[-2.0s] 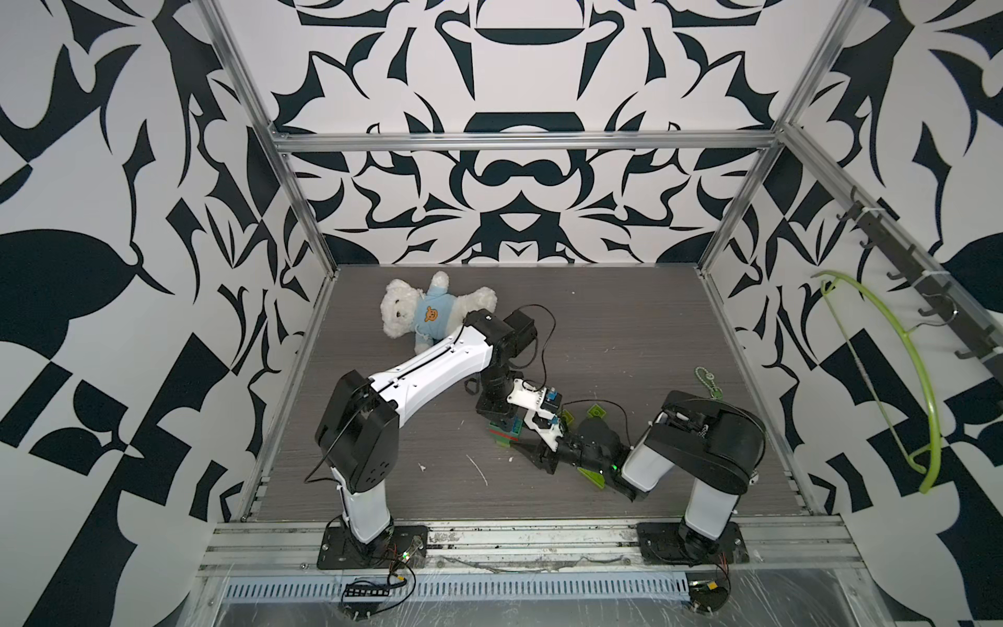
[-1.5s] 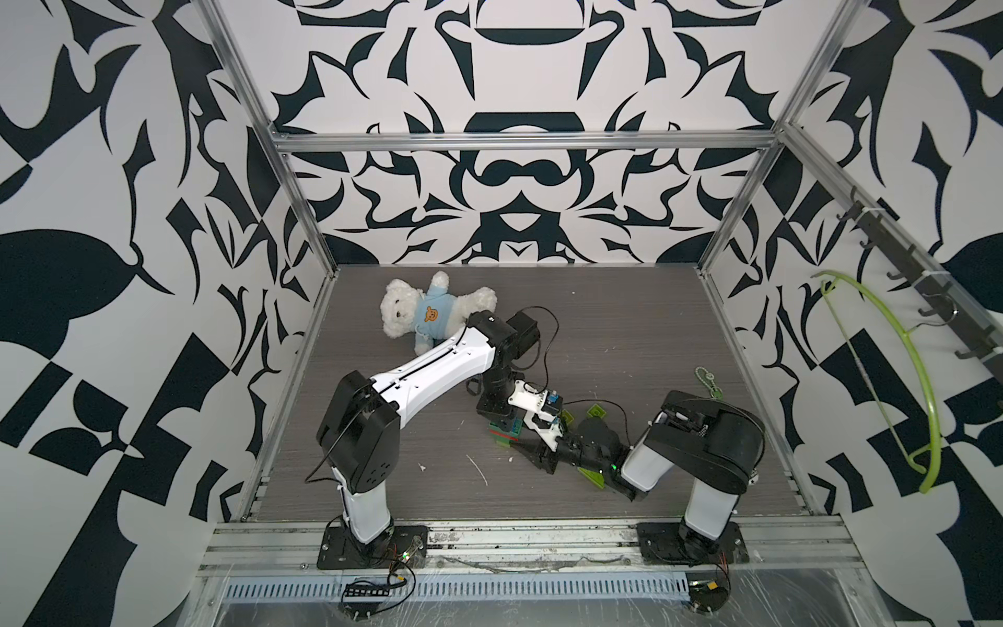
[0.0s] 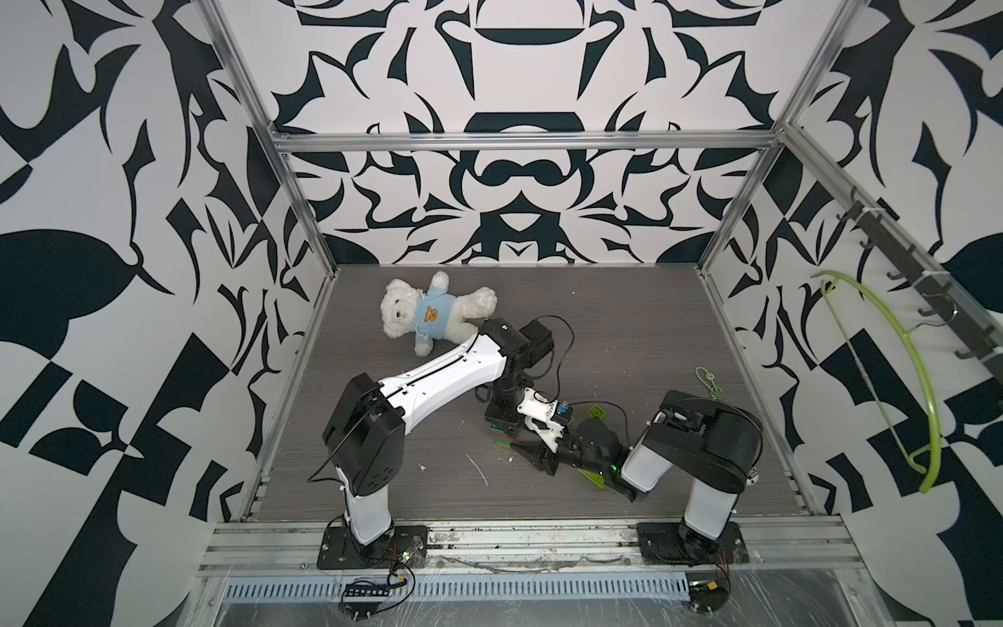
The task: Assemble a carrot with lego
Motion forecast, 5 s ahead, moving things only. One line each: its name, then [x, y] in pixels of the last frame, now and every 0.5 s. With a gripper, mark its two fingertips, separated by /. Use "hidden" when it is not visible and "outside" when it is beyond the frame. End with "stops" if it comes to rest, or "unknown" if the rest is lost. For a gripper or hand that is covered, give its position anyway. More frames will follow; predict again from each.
robot's right gripper: [514, 444]/[523, 425] [521, 444]/[531, 424] [553, 431]/[567, 411] [584, 408]/[604, 395] stops

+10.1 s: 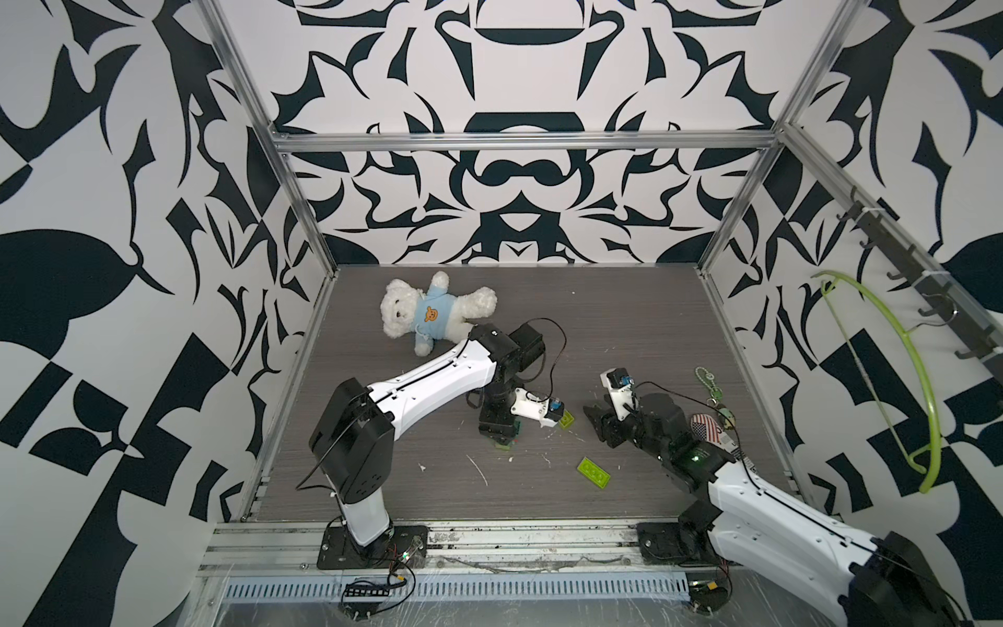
robot's left gripper: [511, 414]/[504, 443] [524, 364]/[528, 402] [519, 352]/[533, 384] [512, 356]/[527, 388] [511, 355]/[526, 387] [460, 336]/[486, 352] [409, 331]/[440, 331] [395, 339]/[426, 334] stops
robot's right gripper: [587, 408]/[606, 397] [574, 446]/[596, 438] [584, 474]/[608, 462] [578, 482]/[598, 469] [581, 479]/[595, 471] [559, 439]/[570, 430] [524, 420]/[530, 407] [498, 424]/[501, 410] stops

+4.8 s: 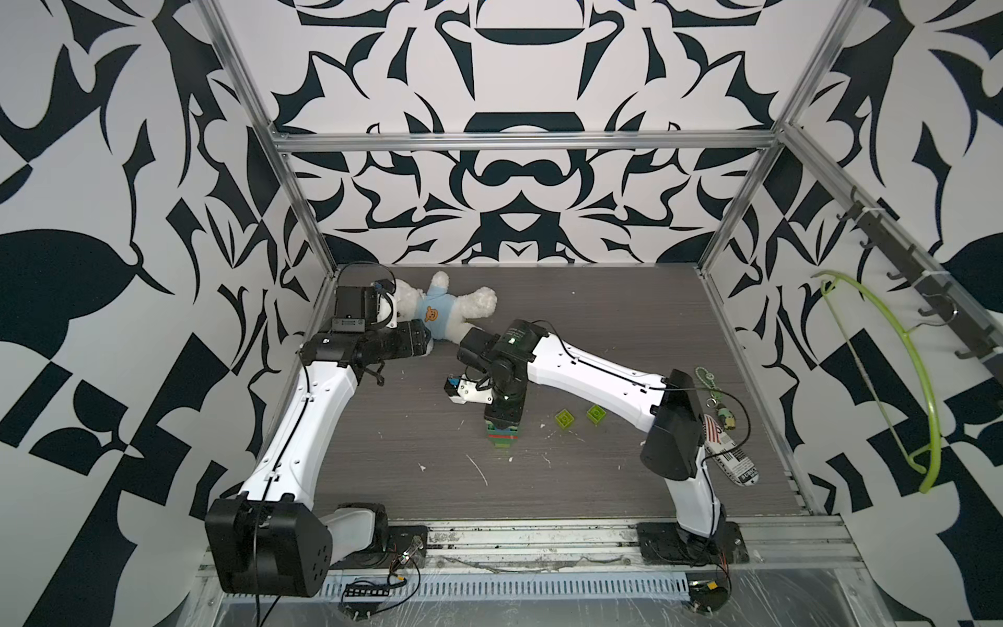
robot's left gripper: [399, 338]/[429, 334] [400, 338]/[430, 334] [401, 338]/[430, 334] [401, 338]/[431, 334] [401, 338]/[431, 334] [402, 339]/[431, 335] [402, 339]/[431, 335] [405, 339]/[434, 335] [413, 337]/[439, 332] [413, 337]/[440, 332] [419, 344]/[443, 338]
robot's right gripper: [496, 426]/[499, 413] [497, 425]/[500, 412] [498, 425]/[501, 411] [498, 424]/[501, 411] [500, 425]/[503, 412] [499, 425]/[502, 411] [504, 437]/[508, 418] [511, 432]/[523, 397] [550, 418]/[571, 402] [554, 422]/[569, 410] [558, 419]/[567, 411]

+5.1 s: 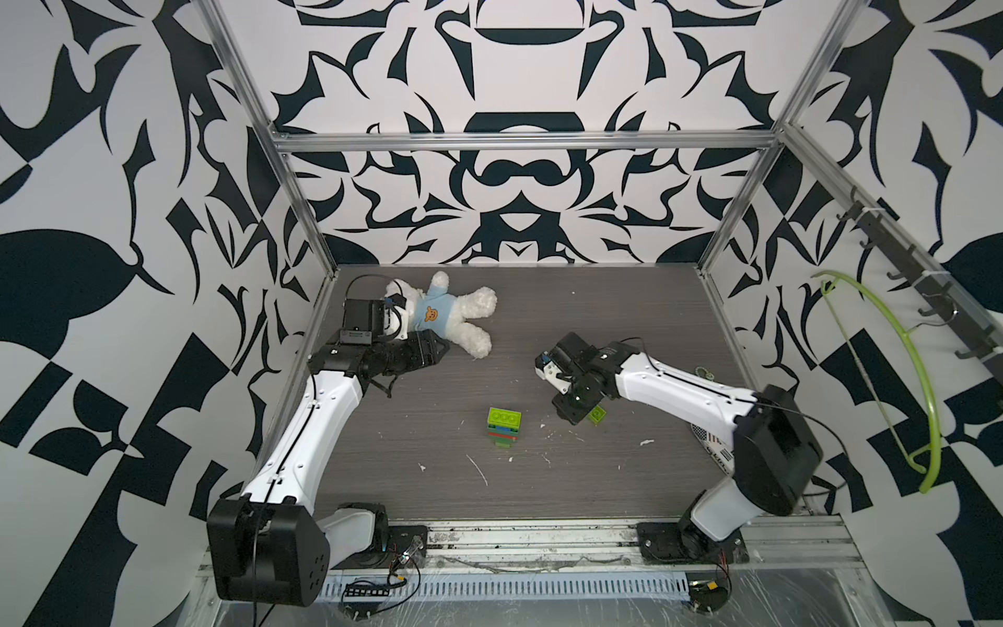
robot's left gripper: [425, 354]/[448, 346] [464, 411]/[482, 402] [475, 418]/[490, 407] [479, 422]/[492, 413] [480, 422]/[492, 413] [481, 422]/[494, 413] [482, 422]/[494, 414] [482, 422]/[494, 414] [482, 423]/[494, 414] [478, 415]/[496, 403] [474, 379]/[492, 370]
robot's right gripper: [559, 413]/[567, 406] [523, 417]/[528, 404] [516, 422]/[519, 409] [516, 426]/[519, 413] [519, 425]/[521, 412] [515, 424]/[518, 411] [515, 424]/[518, 411] [515, 425]/[517, 412] [515, 426]/[517, 411] [509, 425]/[514, 396] [578, 409]/[597, 394]

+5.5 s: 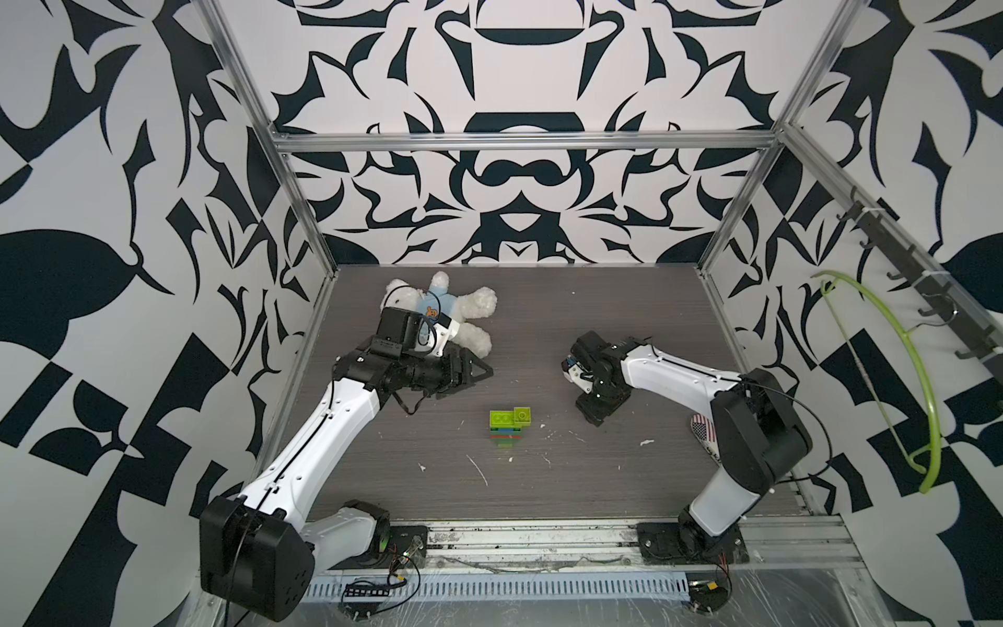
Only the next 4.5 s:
robot's left gripper: [473, 382]/[491, 372] [472, 387]/[491, 377] [459, 414]/[476, 402] [415, 396]/[431, 379] stops
robot's right gripper: [588, 418]/[605, 404] [589, 417]/[598, 410] [533, 378]/[540, 365] [486, 426]/[488, 412] [483, 424]/[484, 409] [485, 423]/[486, 409] [487, 421]/[489, 407] [496, 419]/[497, 406] [497, 420]/[498, 406] [497, 430]/[502, 392]

